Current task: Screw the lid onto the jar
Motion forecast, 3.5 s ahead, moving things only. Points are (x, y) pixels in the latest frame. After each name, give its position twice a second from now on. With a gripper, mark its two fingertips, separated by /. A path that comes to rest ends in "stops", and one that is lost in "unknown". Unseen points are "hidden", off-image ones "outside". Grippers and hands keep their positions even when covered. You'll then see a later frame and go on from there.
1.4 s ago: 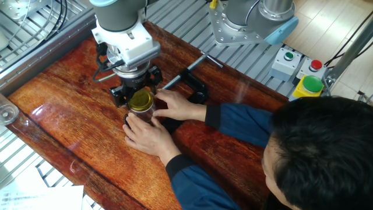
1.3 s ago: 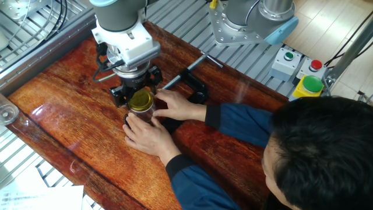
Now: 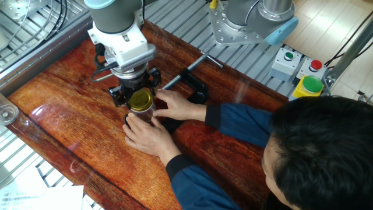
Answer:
gripper: (153, 94)/(131, 106) (152, 95)/(130, 105) (153, 98)/(132, 104) (156, 99)/(135, 103) (157, 99)/(136, 99) (158, 104)/(129, 101) (155, 107)/(126, 103) (149, 106)/(137, 103)

